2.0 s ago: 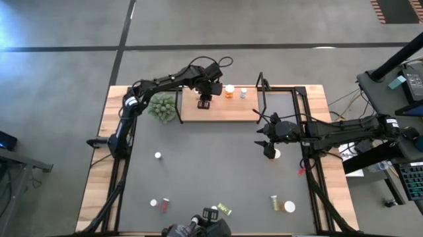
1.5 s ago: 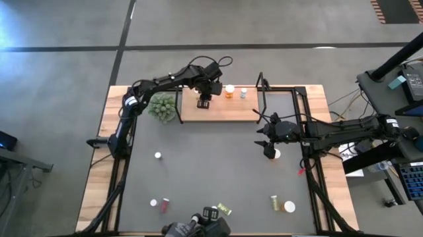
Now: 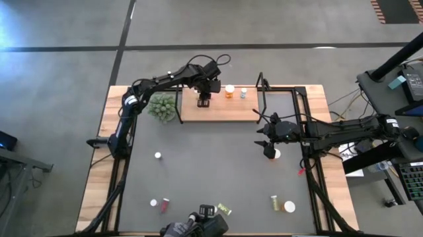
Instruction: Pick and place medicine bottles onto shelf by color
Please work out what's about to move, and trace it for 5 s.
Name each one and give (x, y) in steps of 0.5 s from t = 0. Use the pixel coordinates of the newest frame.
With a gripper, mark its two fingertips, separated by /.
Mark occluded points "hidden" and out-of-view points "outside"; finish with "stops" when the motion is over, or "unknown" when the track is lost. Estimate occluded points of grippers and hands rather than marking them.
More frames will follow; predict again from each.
robot's left gripper: (209, 91)/(209, 95) (209, 91)/(209, 96) (209, 91)/(209, 95) (210, 90)/(210, 95) (211, 88)/(211, 95) (212, 81)/(213, 88) (205, 103)/(207, 110) (191, 135)/(195, 140) (189, 159)/(195, 163) (185, 172)/(190, 177) (163, 184)/(168, 191)

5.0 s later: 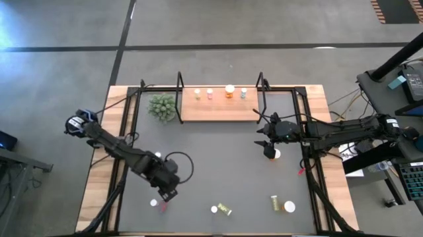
small dark pill bottle with white cap: (159, 157) hidden (159, 157) (159, 157) (159, 157) (159, 157) (160, 157) (164, 159) (177, 154) (187, 147) hidden
robot's left gripper: (163, 184)/(168, 191) (156, 159)/(161, 165) (153, 159)/(158, 163) (155, 157)/(158, 160) (154, 157)/(159, 162) (156, 152)/(161, 158) (160, 155)/(164, 160) (166, 159)/(169, 162) (180, 155)/(182, 157) (198, 139)/(200, 142) (206, 156)/(207, 159)
robot's right gripper: (254, 142)/(256, 133) (251, 140)/(253, 131) (244, 127)/(245, 121) (245, 125)/(245, 121) (245, 125)/(245, 121) (245, 125)/(245, 121) (245, 125)/(245, 121) (245, 125)/(245, 121) (243, 128)/(244, 124) (231, 135)/(234, 127) (220, 145)/(222, 137)

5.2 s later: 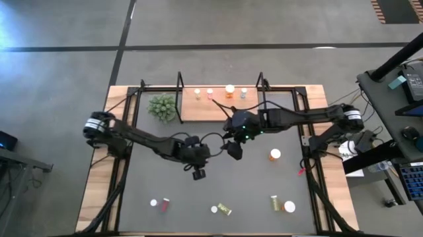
robot's left gripper: (208, 158)/(208, 161) (208, 155)/(209, 158) (207, 154)/(208, 158) (207, 154)/(208, 158) (209, 154)/(210, 159) (207, 153)/(210, 162) (189, 151)/(193, 159) (172, 154)/(177, 161) (166, 155)/(170, 163) stops
robot's right gripper: (221, 148)/(223, 139) (230, 144)/(232, 135) (233, 142)/(235, 133) (234, 143)/(236, 134) (234, 143)/(236, 134) (234, 143)/(236, 134) (226, 148)/(227, 139) (205, 156)/(207, 147) (198, 158)/(202, 151) (201, 158)/(201, 149) (205, 157)/(206, 149)

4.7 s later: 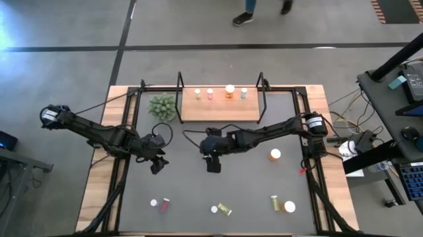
small dark pill bottle with white cap: (207, 157) (207, 157) (207, 157) (207, 157) (207, 156) (207, 155) (206, 152) (217, 126) hidden hidden hidden
robot's left gripper: (166, 154)/(169, 162) (166, 154)/(169, 162) (166, 153)/(169, 161) (166, 153)/(169, 161) (166, 152)/(170, 160) (166, 152)/(170, 160) (166, 152)/(170, 160) (166, 152)/(170, 160) (169, 147)/(173, 155) stops
robot's right gripper: (203, 157)/(203, 148) (205, 158)/(206, 149) (203, 158)/(205, 150) (205, 157)/(207, 149) (206, 157)/(209, 149) (206, 155)/(207, 151) (204, 153)/(205, 149) (217, 126)/(219, 122) (233, 105)/(236, 103) (236, 102)/(239, 100) (235, 103)/(239, 101)

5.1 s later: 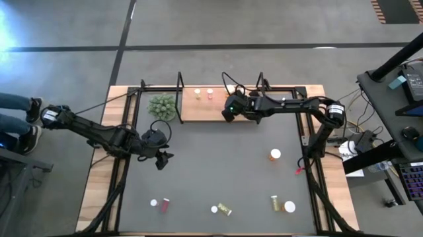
robot's right gripper: (234, 103)/(237, 101) (232, 105)/(235, 103) (231, 107)/(234, 104) (229, 108)/(233, 105) (230, 113)/(236, 107) (227, 104)/(233, 98) (226, 107)/(231, 101) (226, 109)/(231, 103) (226, 113)/(231, 107) stops

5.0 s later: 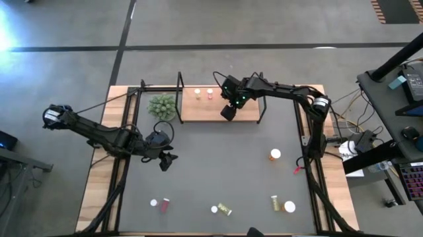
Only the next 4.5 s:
robot's right gripper: (227, 112)/(231, 106) (228, 111)/(231, 107) (232, 107)/(234, 104) (241, 105)/(242, 101) (243, 104)/(244, 100) stops

